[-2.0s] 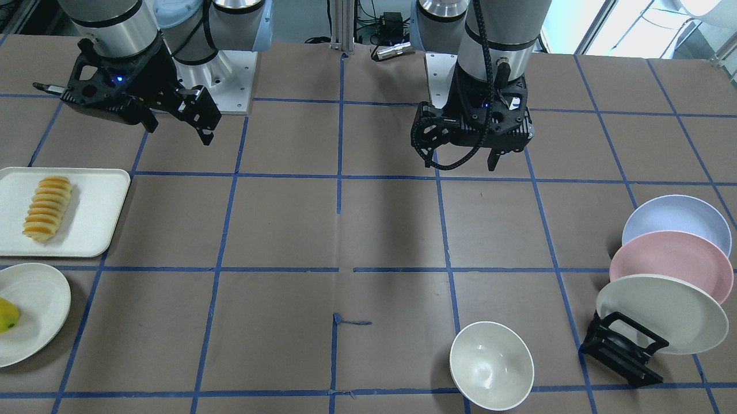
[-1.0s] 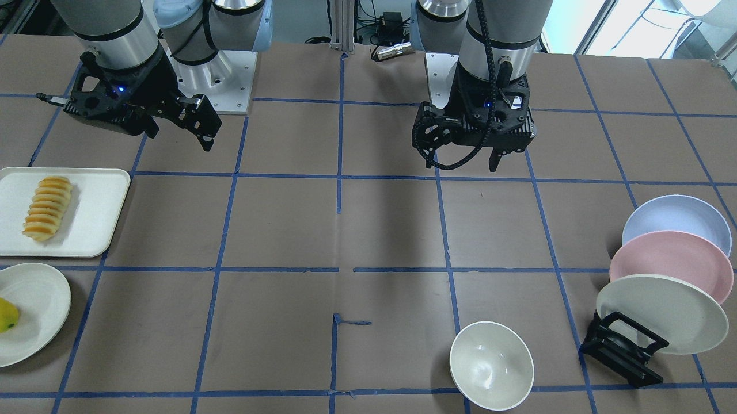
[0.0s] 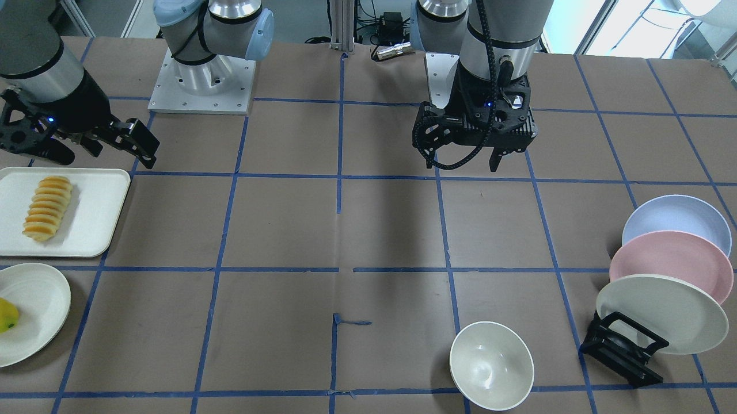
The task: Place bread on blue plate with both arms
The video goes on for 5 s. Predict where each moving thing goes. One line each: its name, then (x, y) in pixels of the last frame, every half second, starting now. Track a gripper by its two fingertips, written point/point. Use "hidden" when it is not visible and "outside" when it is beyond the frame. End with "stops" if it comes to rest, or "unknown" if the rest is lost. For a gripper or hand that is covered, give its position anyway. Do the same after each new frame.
robot's left gripper: (488, 168)/(431, 165) (489, 171)/(431, 168) (489, 171)/(431, 168) (489, 172)/(432, 169) (491, 173)/(433, 169) (498, 179)/(441, 174) (503, 176)/(446, 171) (504, 171)/(447, 166) (503, 170)/(447, 165) (536, 171)/(480, 170) (647, 161)/(598, 172)
robot's right gripper: (151, 164)/(101, 153) (100, 162)/(50, 149) (72, 172)/(23, 164) (71, 174)/(24, 167) (63, 183)/(18, 178) (58, 195)/(13, 193) (60, 204)/(16, 203) (65, 210)/(22, 210) (69, 211)/(29, 213) (64, 213)/(43, 214) (54, 203)/(45, 203)

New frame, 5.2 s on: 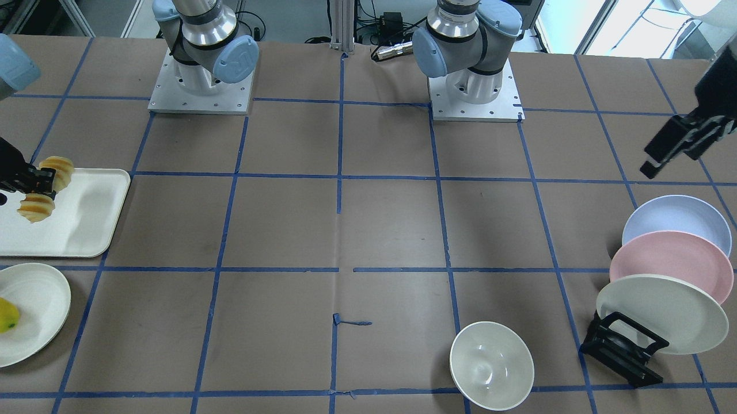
ridged bread loaf: (46, 190) (57, 177) (82, 166) (149, 157) (209, 152) (233, 155) (229, 156) (225, 157) (229, 159) (238, 166) (250, 178)
blue plate: (676, 228) (676, 228) (676, 228) (677, 228) (678, 226) (672, 209) (654, 173) (636, 136) (579, 143) (500, 180) (425, 217)
robot's left gripper: (686, 158)/(645, 174) (736, 169)/(706, 188) outside/(717, 211) (725, 202)/(706, 218) (712, 212)/(712, 212) (722, 204)/(722, 204) (734, 157)/(734, 157) (690, 110)/(690, 110) (621, 122)/(621, 122) (551, 163)/(551, 163) (454, 209)/(454, 209)
robot's right gripper: (53, 197)/(44, 197) (54, 190)/(48, 190) (75, 170)/(68, 170) (134, 161)/(127, 160) (219, 164)/(212, 162) (239, 166)/(231, 164) (234, 167)/(226, 165) (228, 168)/(220, 167) (233, 168)/(225, 167) (239, 170)/(231, 170) (256, 186)/(249, 186)

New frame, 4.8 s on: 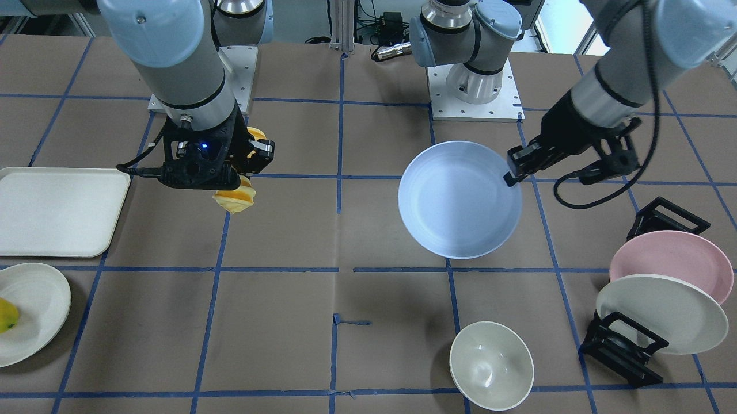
ridged bread loaf: (243, 170) (258, 187) (274, 205) (295, 226) (316, 248) (331, 261) (334, 263) stops
blue plate: (459, 199) (389, 235) (338, 261) stops
robot's left gripper: (506, 184)/(506, 184) (410, 229)/(410, 229) (382, 251)/(382, 251) (380, 253)/(377, 253) (424, 238)/(390, 239) (457, 186)/(407, 188) (491, 160)/(438, 161) (504, 158)/(450, 157) (507, 158)/(453, 157) (519, 157)/(465, 158) (525, 155)/(471, 157)
robot's right gripper: (247, 180)/(240, 179) (261, 192)/(253, 192) (278, 214)/(271, 214) (298, 243)/(291, 244) (317, 264)/(311, 265) (333, 272)/(327, 272) (336, 268)/(328, 269) (348, 268)/(318, 272) (353, 261)/(310, 267) (303, 232)/(254, 235) (216, 161)/(161, 158)

